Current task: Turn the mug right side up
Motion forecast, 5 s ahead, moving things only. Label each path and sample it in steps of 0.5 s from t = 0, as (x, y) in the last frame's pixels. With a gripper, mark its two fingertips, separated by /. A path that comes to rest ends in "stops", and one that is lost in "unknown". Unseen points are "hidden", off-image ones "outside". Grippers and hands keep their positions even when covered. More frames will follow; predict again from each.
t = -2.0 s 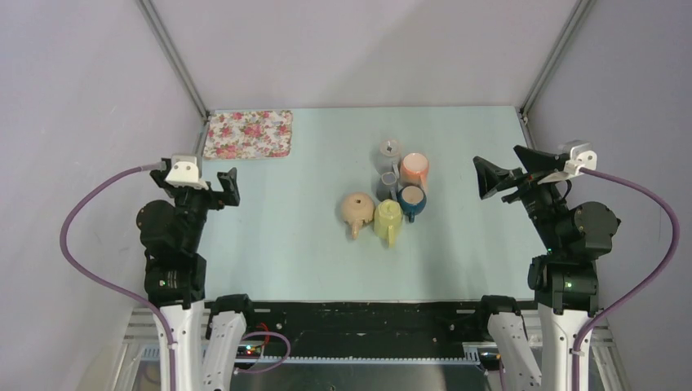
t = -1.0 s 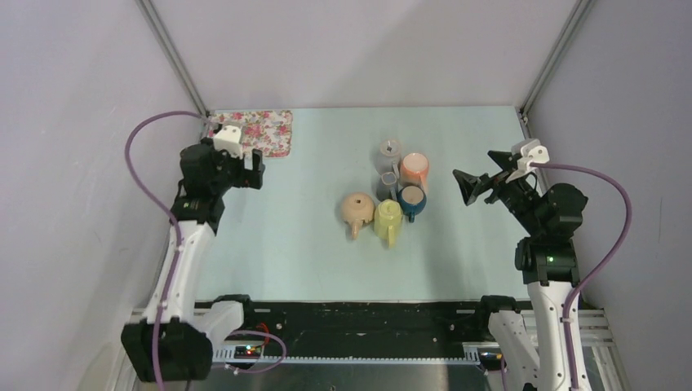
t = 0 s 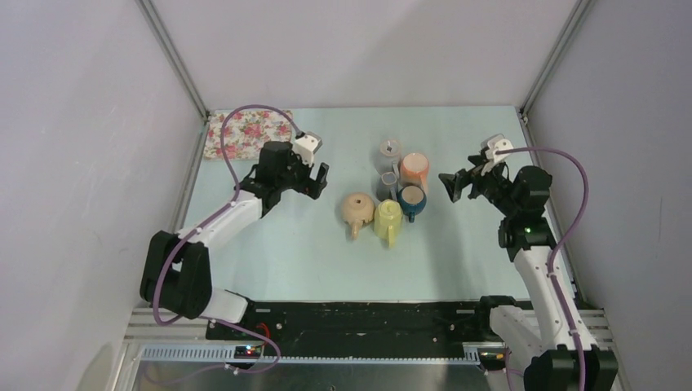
peach-orange mug: (414, 170) (414, 170) (414, 170) (414, 170) (414, 170) (415, 169) (423, 159) (435, 133) (428, 117) (440, 120) (439, 123)
robot's left gripper: (301, 168)/(326, 182) (289, 172)/(314, 190) (290, 184)/(313, 203) (291, 185)/(314, 203) (294, 188)/(316, 206) (294, 188)/(316, 207) (294, 188)/(316, 206) (292, 180)/(315, 199) (307, 132)/(332, 156) (336, 151)/(355, 171) (357, 169)/(373, 186)
robot's right gripper: (440, 174)/(467, 157) (424, 158)/(447, 149) (419, 175)/(437, 168) (417, 183)/(431, 178) (414, 183)/(426, 179) (424, 182)/(425, 182) (431, 174)/(433, 173) (443, 151)/(446, 150) (436, 135)/(438, 134) (446, 142)/(448, 141) (442, 147)/(444, 147)

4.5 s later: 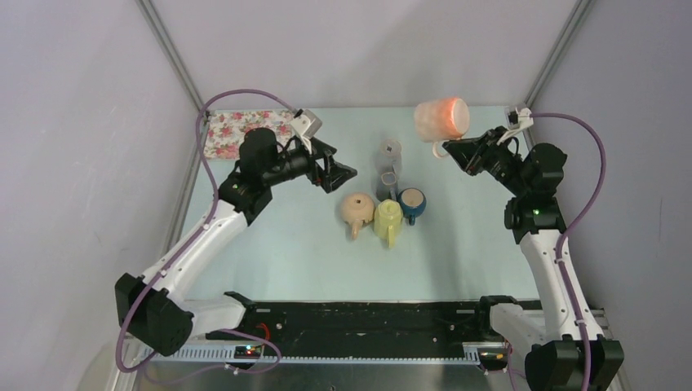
peach-orange mug: (441, 120) (439, 124) (436, 127) (429, 131) (413, 136) (399, 143) (391, 149) (387, 151) (384, 152) (380, 152) (375, 152)
robot's left gripper: (338, 151)/(357, 171) (359, 171)/(374, 187) (378, 173)/(387, 188) (388, 183)/(393, 202) (387, 183)/(390, 204) (387, 183)/(390, 204) (387, 182)/(390, 203) (387, 184)/(390, 205) (386, 186)/(390, 206) (382, 185)/(387, 202) (377, 184)/(383, 195)
robot's right gripper: (445, 142)/(448, 141) (442, 148)/(443, 147) (438, 151)/(439, 150) (438, 151)/(439, 150) (412, 160)/(413, 159) (406, 163)/(406, 162) (398, 169)/(398, 168) (392, 172)/(393, 171) (389, 173)/(389, 172) (382, 175)/(382, 174) (377, 175)/(377, 174)

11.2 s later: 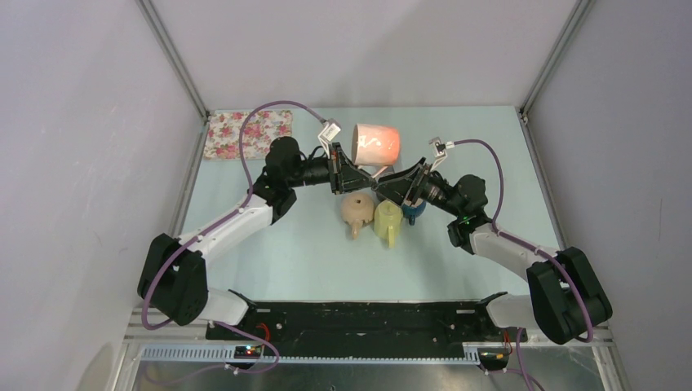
peach-orange mug: (375, 146) (375, 145) (374, 145) (374, 145) (369, 140) (353, 132) (312, 121) (266, 116) (238, 120) (220, 123) (219, 124)
robot's left gripper: (376, 179)/(377, 181) (375, 179)/(376, 180) (375, 178)/(376, 180) (375, 178)/(376, 180) (370, 173)/(372, 174) (360, 164)/(361, 165) (320, 148)/(322, 149) (271, 146)/(273, 146) (237, 144)/(240, 144) (222, 147)/(225, 147) (222, 152)/(226, 152)

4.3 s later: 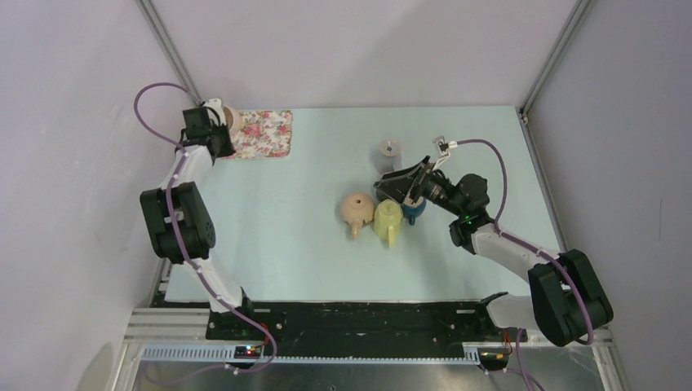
robot's left gripper: (228, 148)/(231, 147) (222, 152)/(226, 152) (220, 148)/(223, 148) (220, 152)/(223, 152) (208, 143)/(224, 143) (214, 127)/(242, 126) (294, 156)/(321, 168) (283, 173)/(309, 188) stops
robot's right gripper: (375, 182)/(383, 175) (376, 182)/(384, 175) (375, 183)/(383, 177) (375, 183)/(383, 177) (376, 182)/(385, 177) (381, 177)/(393, 169) (387, 179)/(402, 168) (385, 219)/(403, 201) (389, 234)/(407, 220) (387, 233)/(405, 220) (393, 227)/(399, 223)

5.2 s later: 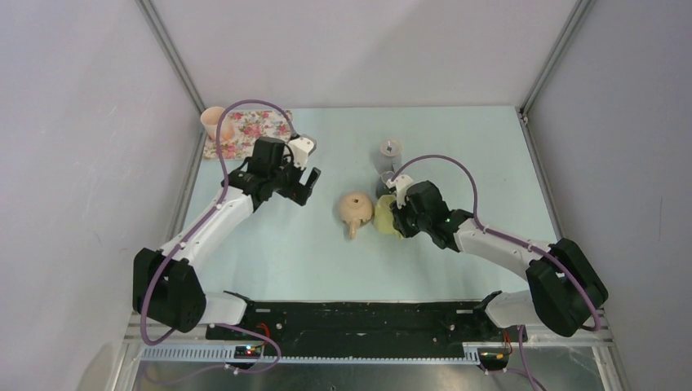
yellow mug: (388, 215) (390, 214) (388, 172) (396, 148) (407, 135) (402, 137) (396, 136) (393, 136) (390, 135) (385, 133) (379, 129)
robot's left gripper: (285, 176)/(310, 192) (287, 176)/(312, 192) (306, 117)/(332, 134) (351, 153)/(365, 159) (390, 169)/(395, 173) (397, 170)/(399, 172) (399, 173)/(397, 172) (396, 173)/(393, 172) stops
robot's right gripper: (395, 225)/(398, 223) (399, 222)/(402, 220) (396, 183)/(398, 181) (410, 143)/(412, 143) (413, 150)/(413, 150) (408, 155)/(408, 155) (401, 154)/(401, 154) (394, 155)/(394, 154) (390, 156)/(390, 156) (390, 157)/(390, 156) (391, 160)/(395, 159)

